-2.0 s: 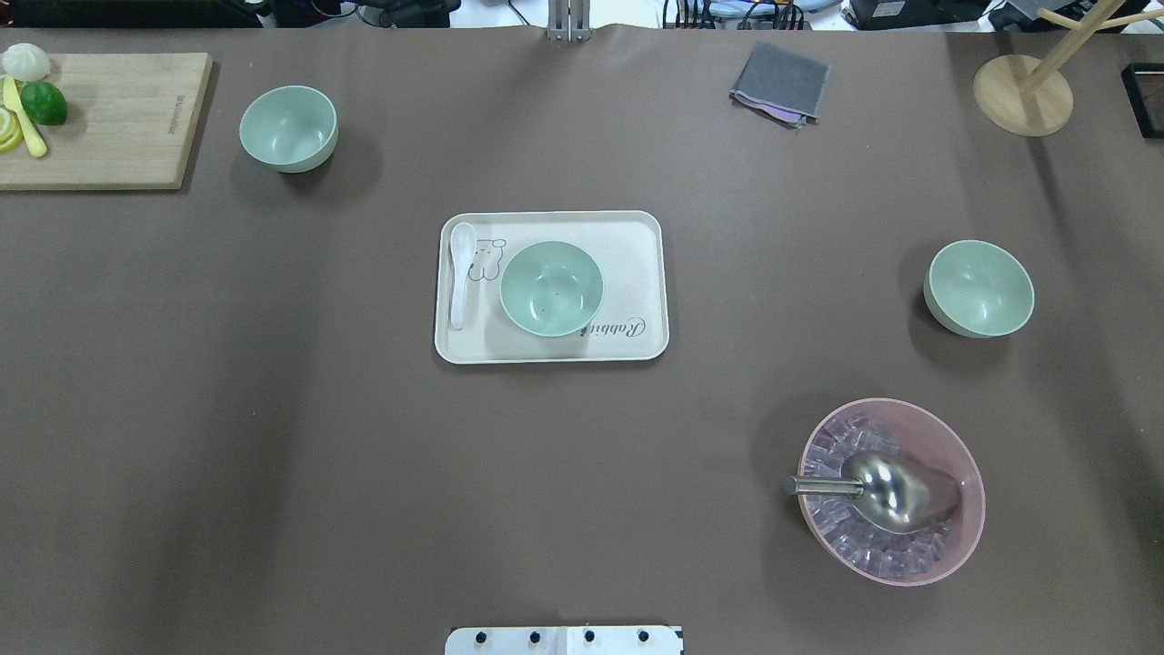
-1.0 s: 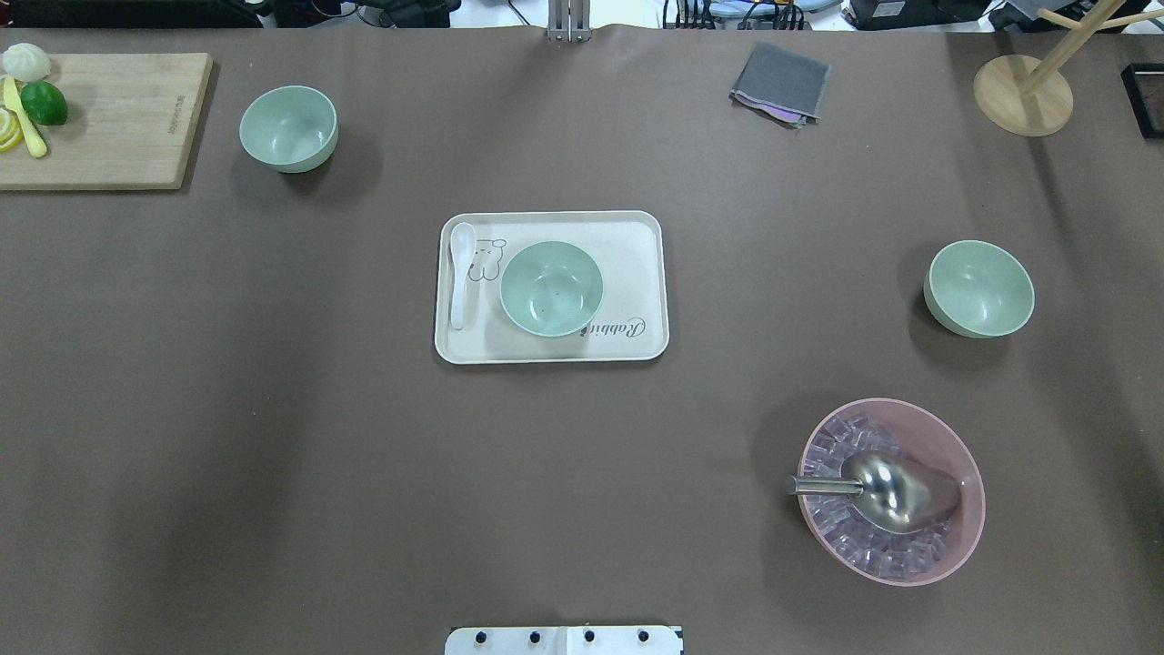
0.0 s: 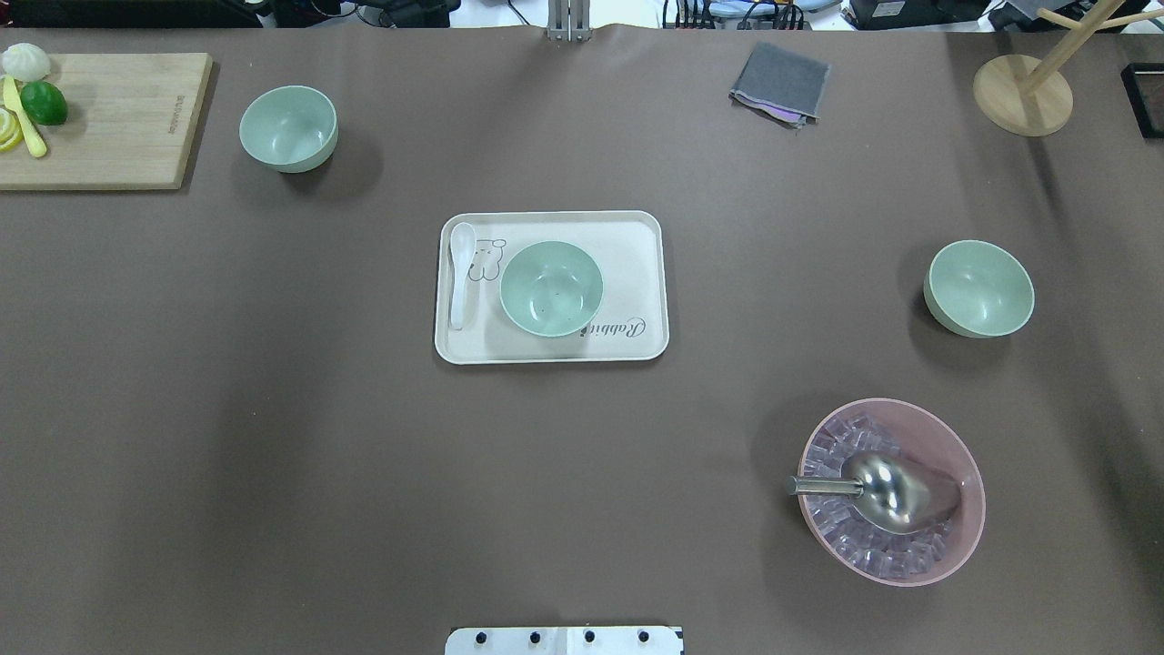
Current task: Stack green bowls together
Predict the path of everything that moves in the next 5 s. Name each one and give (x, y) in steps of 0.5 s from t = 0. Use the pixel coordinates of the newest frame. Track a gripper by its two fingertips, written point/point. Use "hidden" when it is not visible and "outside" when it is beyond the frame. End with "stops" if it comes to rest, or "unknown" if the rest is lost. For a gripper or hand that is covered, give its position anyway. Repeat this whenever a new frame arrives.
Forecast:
green bowl: (289, 129) (289, 129) (289, 129) (289, 129) (289, 131) (295, 136) (351, 143) (407, 151) (470, 174) (542, 232) (550, 257)
robot's left gripper: outside outside/(34, 156) (132, 110)/(190, 117) (187, 121)/(241, 128) (218, 139)/(259, 144) (240, 144)/(254, 146) (269, 119)/(273, 119) (356, 136)/(360, 136) (451, 203)/(454, 202) (494, 245)/(498, 244) (498, 264)/(501, 264)
robot's right gripper: outside (1126, 246)/outside (1096, 245)/(1160, 230) (1093, 244)/(1157, 228) (1091, 243)/(1156, 227) (1089, 243)/(1154, 226) (1088, 242)/(1152, 225) (1102, 253)/outside (1109, 262)/outside stops

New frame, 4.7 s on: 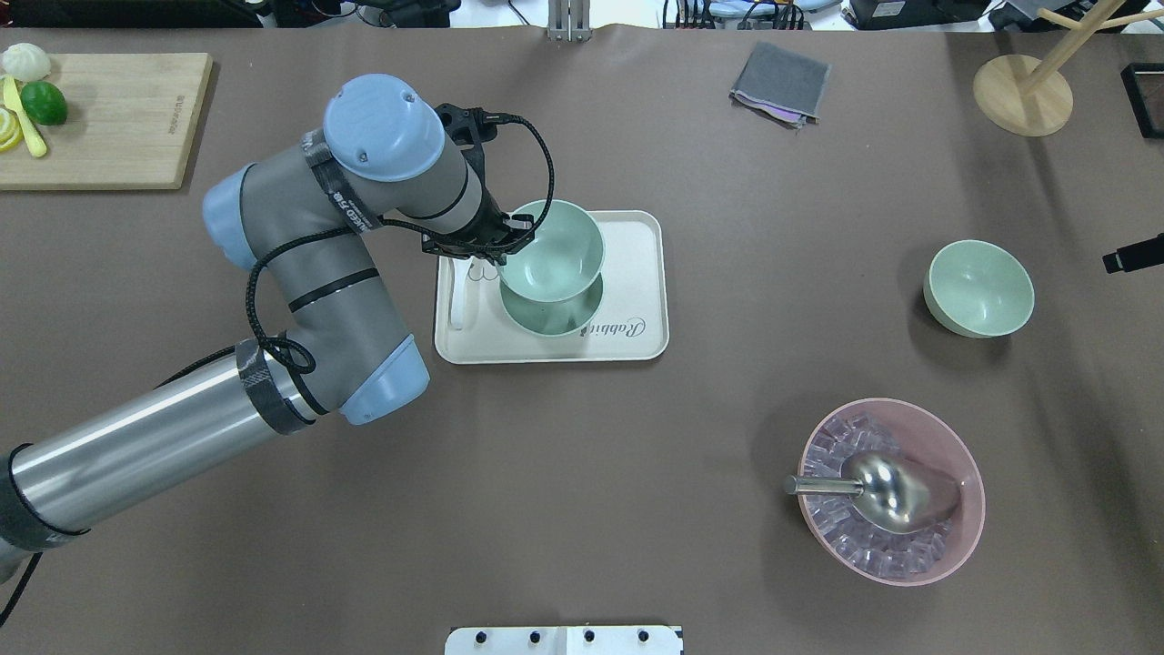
green bowl: (551, 251) (550, 261) (553, 272) (555, 280) stops
robot's left gripper: (498, 256)/(501, 256) (497, 267)/(500, 266) (500, 275)/(504, 274) (505, 282)/(508, 282) (504, 282)/(508, 282) (503, 281)/(508, 280) (491, 277)/(523, 275) (411, 238)/(480, 237) (155, 162)/(227, 184) outside outside
robot's right gripper: (1109, 263)/outside (1108, 262)/outside (1108, 262)/outside (1109, 262)/outside (1108, 262)/outside (1108, 262)/outside (1107, 261)/outside (1102, 256)/outside (1099, 252)/(1162, 235) (1068, 223)/(1136, 208) (1003, 221)/(1072, 208)

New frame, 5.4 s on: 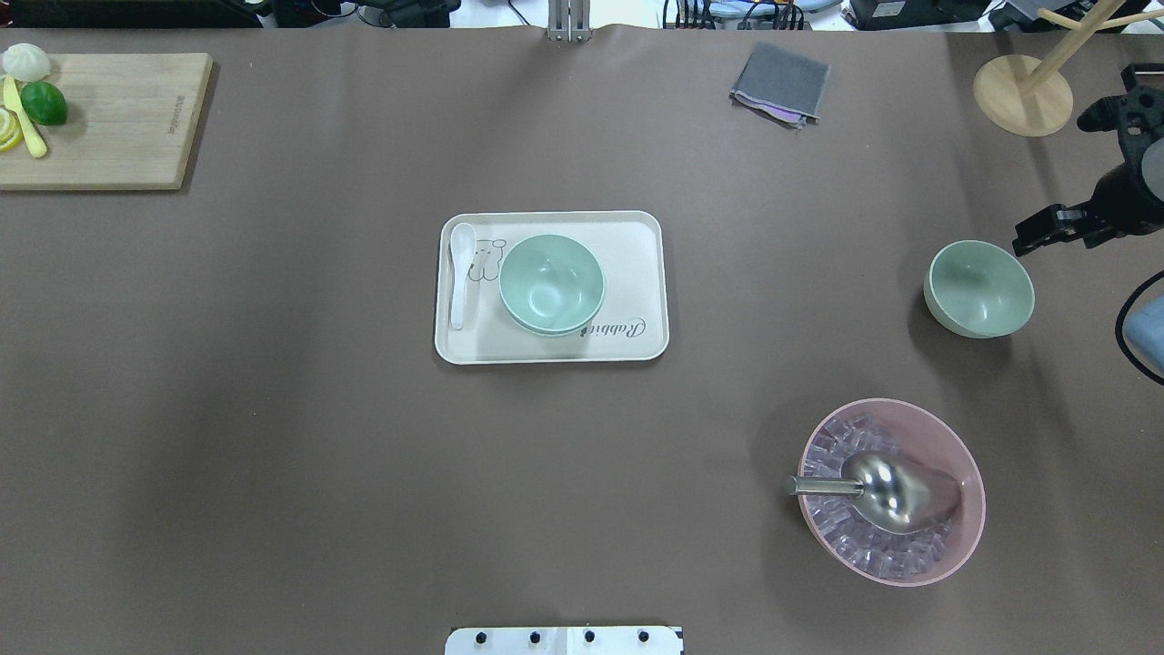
green bowl: (978, 289) (978, 289) (978, 289) (979, 289) (972, 286) (924, 226) (826, 203) (698, 224) (642, 241) (597, 257) (553, 273)
robot's right gripper: (1015, 253)/(1079, 246) (1000, 279)/(1054, 275) (1009, 295)/(1046, 292) (1014, 293)/(1030, 292) (1013, 284)/(1017, 284) (981, 228)/(985, 228) (862, 189)/(866, 189) (746, 237)/(749, 238) (657, 255)/(660, 257) (617, 272)/(620, 274) (606, 289)/(609, 290)

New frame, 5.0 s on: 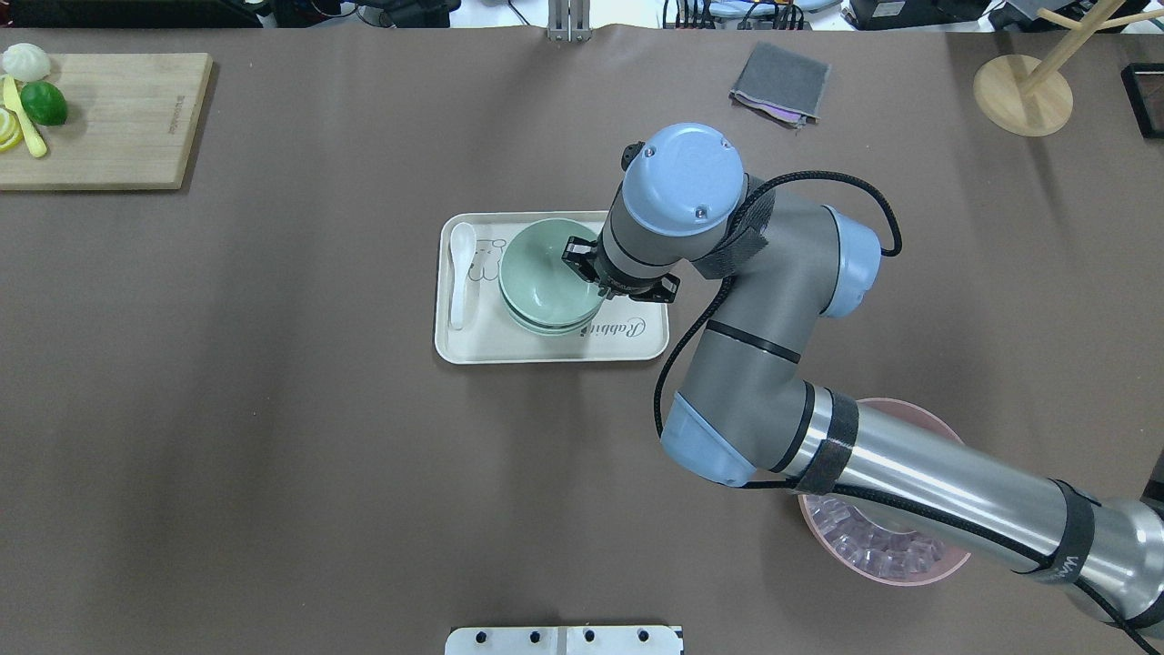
robot's right gripper: (606, 289)/(609, 290) (604, 289)/(607, 291) (604, 291)/(608, 293) (602, 293)/(605, 294) (603, 295)/(606, 296) (601, 292)/(604, 293) (600, 291)/(604, 293) (579, 280)/(624, 294) (617, 257)/(684, 273) (761, 227)/(830, 232) (997, 242)/(1069, 230)

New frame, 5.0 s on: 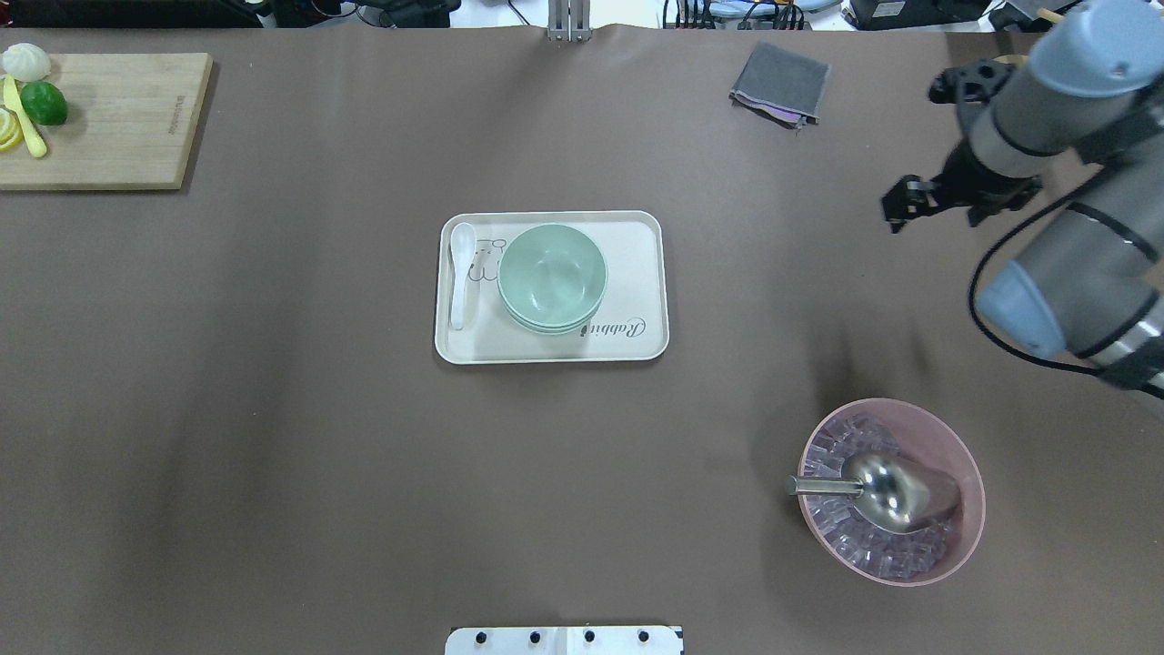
robot's right gripper: (997, 242)/(1069, 230) outside outside outside outside outside stops

